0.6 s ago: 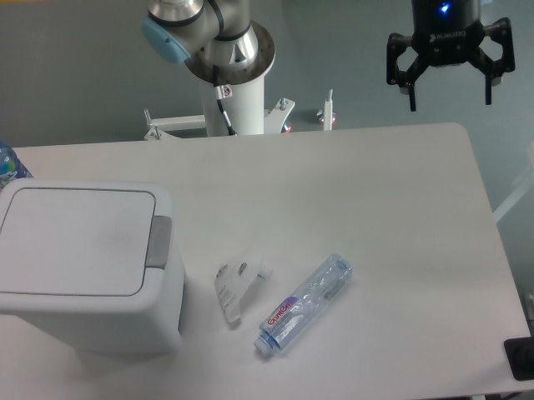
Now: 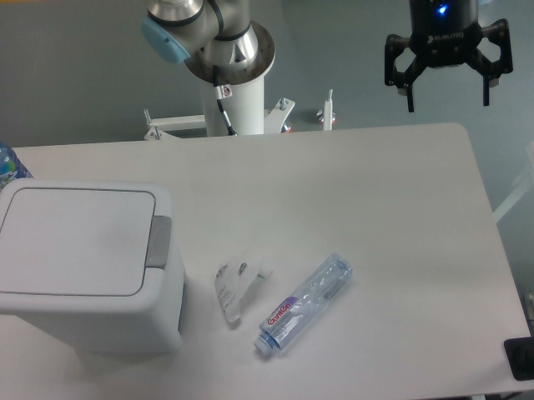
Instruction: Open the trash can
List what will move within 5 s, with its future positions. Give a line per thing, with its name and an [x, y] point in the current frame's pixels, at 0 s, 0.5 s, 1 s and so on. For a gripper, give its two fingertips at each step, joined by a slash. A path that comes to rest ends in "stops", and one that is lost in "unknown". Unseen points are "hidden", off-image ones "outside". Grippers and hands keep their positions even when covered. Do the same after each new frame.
white trash can lid: [76, 241] [76, 241] [76, 241] [76, 241] [76, 241] [76, 241] [76, 241] [76, 241] [76, 241] [59, 233] [21, 214]
gripper: [482, 103]/[413, 110] [464, 110]/[397, 118] [397, 156]/[334, 169] [302, 209]/[240, 214] [259, 231]/[198, 231] [239, 241]/[179, 240] [233, 244]/[173, 242] [231, 246]/[171, 244] stops

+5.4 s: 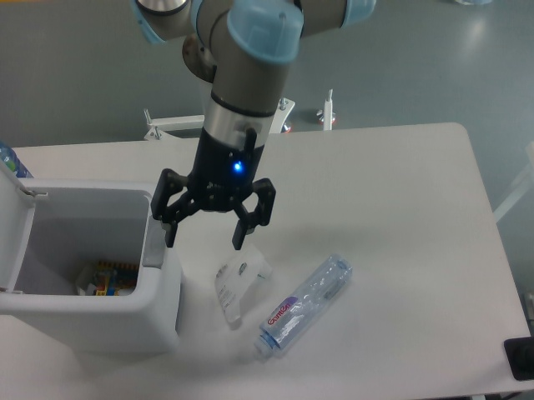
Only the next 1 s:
gripper: [232, 245]/[171, 243] [327, 222]/[260, 236] [428, 178]/[360, 198]

